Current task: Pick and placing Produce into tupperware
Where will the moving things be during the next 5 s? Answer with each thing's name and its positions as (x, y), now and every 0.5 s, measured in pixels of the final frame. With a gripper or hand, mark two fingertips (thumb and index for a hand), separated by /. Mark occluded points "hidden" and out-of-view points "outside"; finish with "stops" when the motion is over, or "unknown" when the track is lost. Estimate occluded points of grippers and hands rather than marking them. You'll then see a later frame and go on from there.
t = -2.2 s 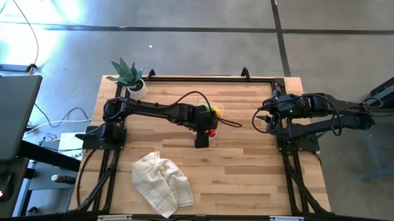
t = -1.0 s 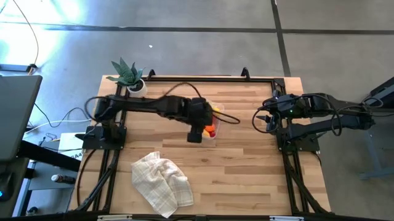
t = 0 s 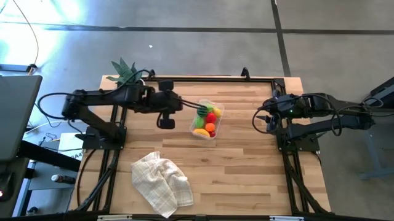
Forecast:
robot's left gripper: (179, 103)/(179, 104) (178, 110)/(178, 110) (166, 107)/(166, 107) (148, 99)/(148, 99) (135, 97)/(135, 97) (133, 98)/(133, 98) (132, 96)/(132, 96) (143, 101)/(143, 101) (149, 105)/(149, 105) (151, 108)/(151, 108) (154, 113)/(154, 113)
robot's right gripper: (256, 116)/(257, 110) (256, 116)/(256, 109) (252, 115)/(254, 108) (244, 116)/(244, 109) (278, 104)/(277, 98) (289, 102)/(288, 98) (276, 105)/(274, 101) (263, 112)/(261, 109) (256, 116)/(254, 113) (252, 119)/(250, 117) (247, 124)/(247, 120)

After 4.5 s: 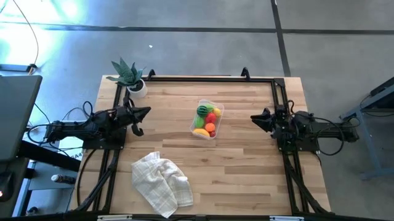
human hand: outside outside outside outside outside outside outside outside outside (0, 194)/(2, 185) (0, 188)/(3, 177)

